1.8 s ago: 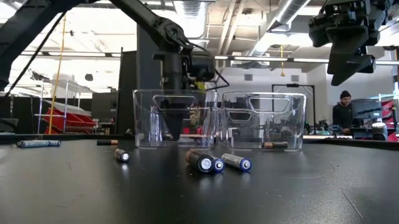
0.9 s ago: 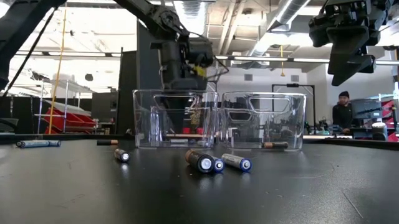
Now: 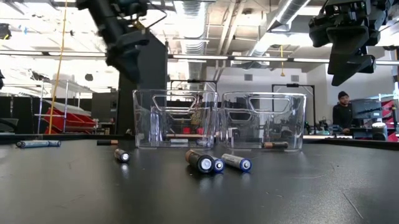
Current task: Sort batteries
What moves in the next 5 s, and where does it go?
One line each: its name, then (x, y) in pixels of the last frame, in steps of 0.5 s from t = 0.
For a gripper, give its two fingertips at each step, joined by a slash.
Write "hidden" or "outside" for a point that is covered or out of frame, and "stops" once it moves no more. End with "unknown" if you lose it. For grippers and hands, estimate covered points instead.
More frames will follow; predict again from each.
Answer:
black and copper battery: (107, 142) (107, 142) (107, 142) (104, 136) (101, 130) (98, 124) (158, 109) (217, 94) (244, 105) (248, 133) (248, 140)
left gripper: (137, 84)/(140, 83) (105, 126)/(111, 125) (104, 147)/(108, 144) (100, 140)/(104, 138) (97, 134)/(100, 132) (94, 128)/(96, 126) (155, 113)/(155, 111) (216, 97)/(214, 96) (243, 108)/(240, 106) (247, 136)/(244, 133) (247, 141)/(244, 138)
right gripper: (329, 74)/(334, 86) (329, 74)/(334, 86) (329, 74)/(334, 86) (329, 74)/(334, 86) (329, 74)/(334, 86) (329, 74)/(334, 86) (329, 79)/(333, 90) (328, 83)/(332, 94) (331, 85)/(335, 95) (337, 85)/(340, 95) (339, 85)/(341, 95)

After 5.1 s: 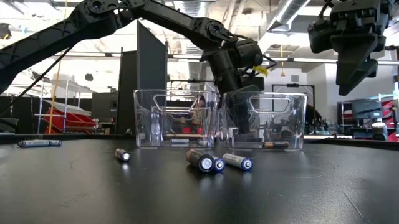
left gripper: (247, 141)/(244, 138) (246, 134)/(242, 132) (238, 113)/(234, 111) (230, 91)/(226, 90) (207, 71)/(205, 69) (135, 59)/(140, 56) (106, 64)/(111, 59) (102, 69)/(107, 63) stops
right gripper: (339, 85)/(341, 95) (339, 85)/(341, 95) (345, 84)/(346, 94) (351, 83)/(351, 93) (365, 84)/(364, 94) (398, 93)/(398, 101) outside outside outside outside outside

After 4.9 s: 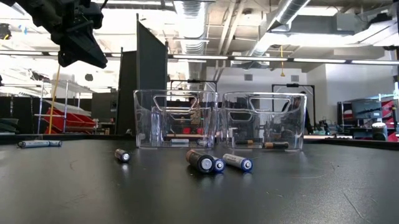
silver and blue battery: hidden hidden hidden hidden (337, 97) (302, 100) (243, 105) (185, 110) (184, 118) (183, 127) (181, 135)
right gripper: outside outside outside outside (337, 93)/(337, 96) (302, 97)/(302, 99) (243, 104)/(243, 104) (185, 110)/(183, 109) (184, 118)/(182, 117) (182, 126)/(180, 125) (181, 132)/(179, 131)

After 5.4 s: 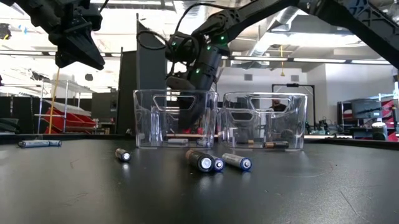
silver and blue battery: (178, 141) (173, 141) (169, 142) (164, 142) (160, 142) stops
right gripper: (183, 131)/(178, 129) (208, 61)/(201, 54) (307, 45)/(302, 42) outside outside outside outside outside outside outside outside

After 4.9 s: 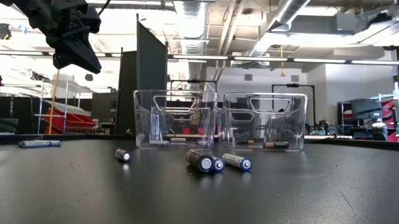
black and copper battery: hidden hidden (352, 77) (277, 53) (252, 82) (254, 118) (255, 132) (256, 141) stops
right gripper: outside outside (342, 73)/(345, 76) (272, 50)/(276, 52) (249, 80)/(253, 81) (251, 118)/(254, 117) (253, 135)/(253, 133) (253, 143)/(254, 140) (252, 139)/(257, 137) (250, 105)/(258, 107) (261, 58)/(270, 64)

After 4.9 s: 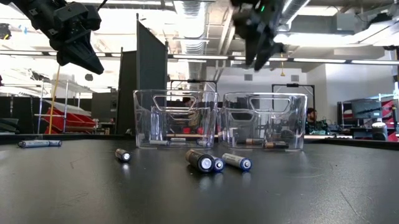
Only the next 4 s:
right gripper: (248, 66)/(257, 71) (281, 45)/(291, 53) outside outside outside outside outside outside outside

